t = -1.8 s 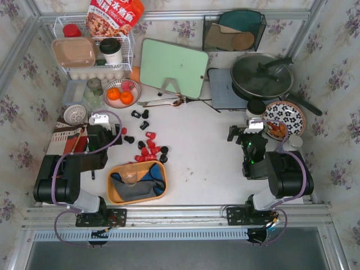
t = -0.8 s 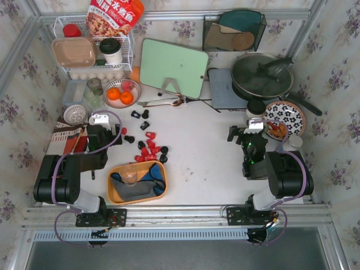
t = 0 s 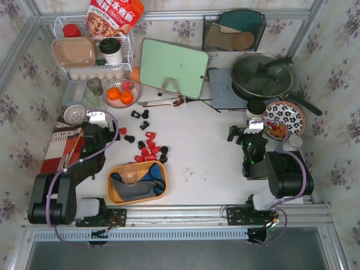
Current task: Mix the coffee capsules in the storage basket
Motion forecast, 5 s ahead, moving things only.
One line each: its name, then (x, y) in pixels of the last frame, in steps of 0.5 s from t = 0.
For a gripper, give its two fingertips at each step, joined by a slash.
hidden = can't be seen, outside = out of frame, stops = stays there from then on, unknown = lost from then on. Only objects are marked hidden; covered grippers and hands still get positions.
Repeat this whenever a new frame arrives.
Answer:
clear plastic cup: (129, 175) (129, 175) (129, 175) (129, 175) (129, 175) (129, 175) (129, 175) (129, 174) (132, 165) (140, 154) (160, 145)
robot's left gripper: (97, 129)/(116, 128) (86, 120)/(107, 118) (82, 124)/(104, 121) (99, 152)/(118, 146) (101, 163)/(118, 158) (113, 175)/(127, 171) (116, 172)/(124, 170) (119, 173)/(123, 172) (125, 166)/(125, 166) (130, 151)/(130, 151) (155, 140)/(155, 140)
robot's right gripper: (231, 127)/(249, 126) (231, 126)/(249, 126) (232, 111)/(252, 112) (230, 108)/(251, 109) (211, 110)/(232, 107) (211, 124)/(231, 120) (209, 131)/(228, 127) (210, 135)/(229, 131) (210, 138)/(229, 135) (213, 141)/(232, 138) (205, 136)/(223, 134)

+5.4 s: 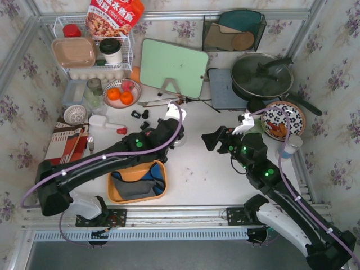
clear plastic cup: (178, 138) hidden hidden hidden hidden hidden (206, 140) (208, 138) (228, 135) (243, 137) (250, 139)
robot's left gripper: (170, 132)/(170, 132) (183, 131)/(183, 131) (190, 133)/(190, 133) (192, 135)/(192, 135) (196, 135)/(196, 135) (181, 128)/(199, 136) (158, 125)/(182, 132) (146, 129)/(170, 133) (129, 142)/(152, 144) (116, 155)/(138, 157) (97, 163)/(119, 163)
robot's right gripper: (202, 135)/(216, 134) (197, 137)/(207, 137) (198, 139)/(206, 139) (197, 138)/(203, 139) (201, 139)/(201, 139) (204, 139)/(205, 139) (208, 138)/(209, 138) (209, 135)/(211, 135) (230, 132)/(231, 133) (254, 156)/(255, 157) (254, 147)/(255, 148)

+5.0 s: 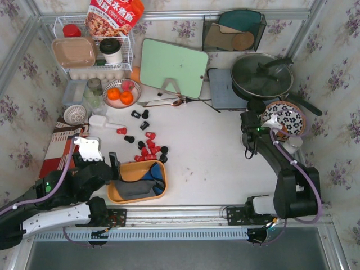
blue and grey cloth: (138, 183) (138, 183) (138, 183) (139, 183) (140, 183) (142, 180) (144, 169) (148, 147) (168, 136) (173, 139) (178, 143)
robot's left gripper: (97, 162)/(120, 163) (89, 177)/(111, 171) (97, 181)/(114, 176) (127, 182)/(144, 183) (135, 187)/(151, 190) (141, 188)/(148, 189) (140, 170)/(140, 170) (146, 146)/(146, 146) (170, 135)/(170, 135) (183, 139)/(183, 139) (184, 143)/(184, 143)
robot's right gripper: (253, 147)/(255, 148) (257, 148)/(261, 153) (261, 133)/(270, 141) (249, 120)/(268, 130) (242, 125)/(261, 133) (241, 127)/(259, 135) (239, 126)/(258, 131) (209, 127)/(227, 118) (182, 152)/(193, 130) (176, 152)/(188, 131) (176, 153)/(188, 134)

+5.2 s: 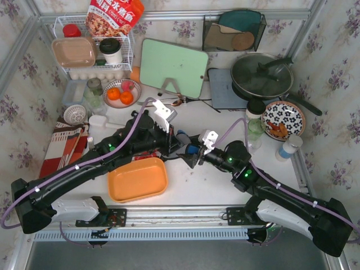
blue and grey cloth: (180, 145) (181, 146) (228, 125) hidden hidden hidden hidden (266, 175) stops
robot's left gripper: (184, 144)/(184, 144) (165, 132)/(180, 140) (118, 137)/(138, 146) (110, 151)/(130, 160) (108, 152)/(127, 161) (106, 152)/(126, 160) (105, 151)/(125, 159) (104, 151)/(124, 157) (100, 150)/(121, 155) (95, 154)/(117, 155) (95, 178)/(114, 171)
robot's right gripper: (177, 152)/(185, 138) (183, 145)/(184, 144) (231, 121)/(233, 121) (259, 129)/(262, 130) (273, 152)/(275, 154) (273, 165)/(274, 167) (272, 147)/(286, 165) (265, 136)/(284, 150) (249, 137)/(270, 145) (231, 130)/(251, 130) (231, 129)/(251, 129)

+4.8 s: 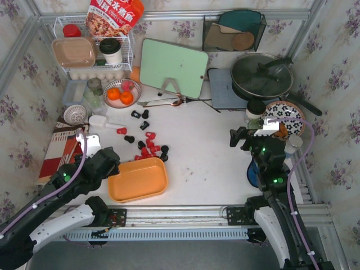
orange storage basket: (138, 180) (138, 180) (141, 178) (146, 172) (151, 156) (162, 139) (166, 134) (165, 134) (171, 132) (197, 126) (202, 122)
red coffee capsule: (150, 143) (150, 143) (149, 142) (145, 133) (145, 133) hidden hidden hidden hidden (145, 133) (145, 133)
red coffee capsule: (155, 148) (155, 148) (154, 147) (151, 138) hidden hidden hidden hidden hidden (151, 138) (151, 138)
red coffee capsule: (145, 151) (145, 151) (143, 150) (135, 138) hidden hidden hidden hidden (135, 138) stops
red coffee capsule: (150, 156) (150, 156) (149, 154) (143, 142) hidden hidden hidden hidden hidden (143, 142) (143, 142)
red coffee capsule: (139, 159) (139, 159) (138, 157) (132, 147) hidden hidden (132, 147) hidden (132, 147) stops
red coffee capsule: (130, 163) (130, 163) (128, 162) (120, 156) hidden (120, 157) stops
black coffee capsule: (141, 145) (141, 145) (141, 143) (136, 132) (136, 132) hidden hidden hidden (136, 132) stops
black coffee capsule: (164, 148) (164, 148) (165, 146) (168, 138) hidden hidden hidden hidden hidden (168, 138) (168, 138)
black coffee capsule: (164, 157) (164, 157) (166, 155) (171, 145) hidden hidden hidden hidden hidden (171, 145) (171, 145)
robot's left gripper: (95, 168)/(114, 164) (103, 188)/(117, 181) (113, 188)/(117, 186) (121, 182)/(121, 182) (123, 160)/(123, 160) (136, 137)/(136, 137) (138, 133)/(139, 133) (136, 134)/(136, 134) (116, 132)/(134, 131) (95, 145)/(115, 147) (98, 151)/(117, 155)
robot's right gripper: (231, 129)/(252, 129) (231, 130)/(252, 129) (231, 130)/(251, 129) (230, 130)/(250, 129) (228, 131)/(247, 130) (200, 133)/(218, 126) (188, 130)/(205, 128) (186, 136)/(195, 135) (199, 136)/(199, 136) (222, 136)/(222, 136) (224, 135)/(224, 135)

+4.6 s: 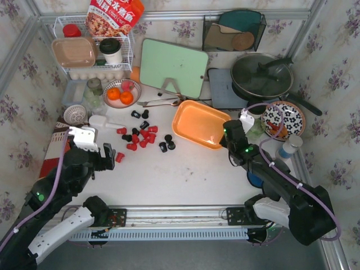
robot's left gripper: (95, 147)/(115, 150) (98, 151)/(117, 155) (97, 151)/(117, 155) (97, 151)/(117, 155) (97, 151)/(117, 155) (98, 150)/(117, 155) (98, 151)/(118, 155) (99, 150)/(118, 155) (102, 151)/(119, 155) (110, 157)/(123, 158) (116, 158)/(124, 158)
robot's right gripper: (225, 136)/(225, 136) (224, 135)/(224, 135) (223, 137)/(223, 137) (221, 138)/(222, 139) (218, 137)/(222, 139) (218, 127)/(226, 132) (221, 117)/(240, 123) (232, 111)/(254, 114) (225, 123)/(246, 123) (224, 120)/(244, 120) (223, 120)/(244, 120)

